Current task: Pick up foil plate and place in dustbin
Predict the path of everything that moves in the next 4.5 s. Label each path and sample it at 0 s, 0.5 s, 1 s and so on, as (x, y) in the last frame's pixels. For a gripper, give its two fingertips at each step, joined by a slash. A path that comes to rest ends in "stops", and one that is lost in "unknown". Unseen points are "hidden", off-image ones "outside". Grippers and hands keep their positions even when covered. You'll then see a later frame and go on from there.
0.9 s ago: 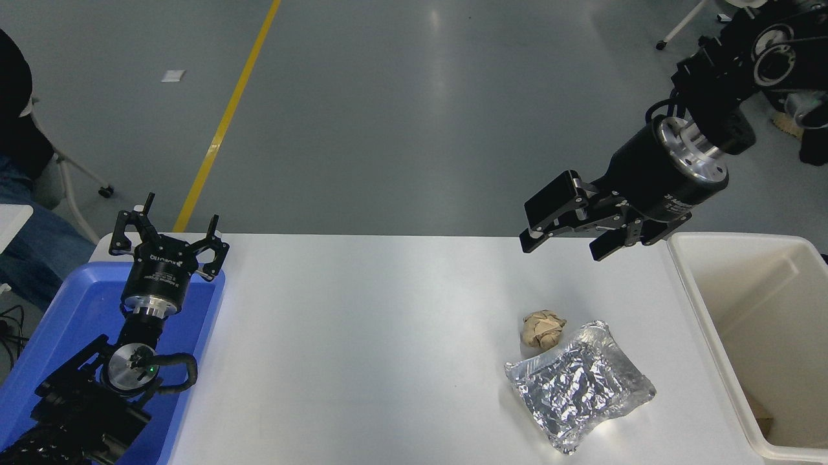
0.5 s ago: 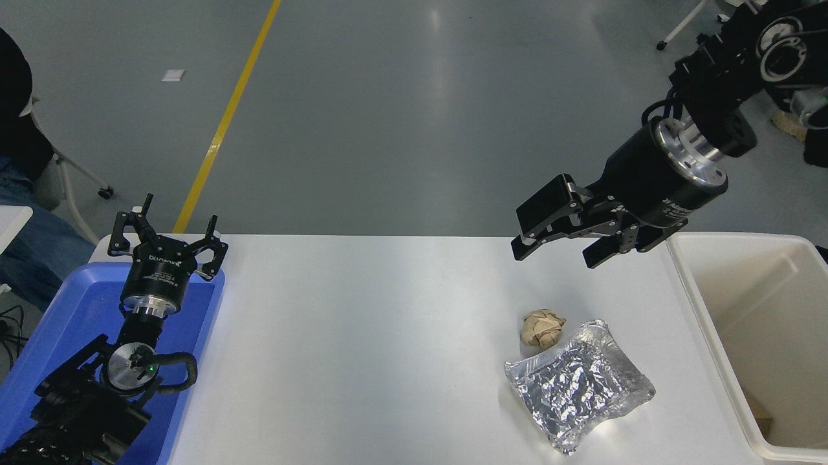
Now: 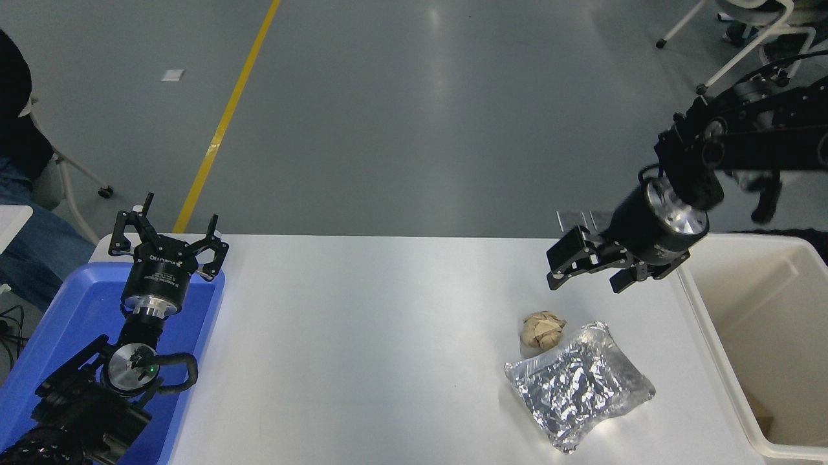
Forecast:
crumpled foil plate: (578, 385) (578, 385) (578, 385) (574, 360) (624, 310) (663, 255) (729, 219) (797, 252) (782, 301) hidden
crumpled brown paper ball: (543, 329) (543, 329) (543, 329) (536, 313) (529, 286) stops
robot's right gripper: (560, 285)/(618, 286) (607, 328)/(658, 325) (615, 361)/(642, 360) (618, 355)/(618, 355) (681, 305)/(681, 305) (734, 229)/(734, 229) (807, 202)/(807, 202) outside outside outside

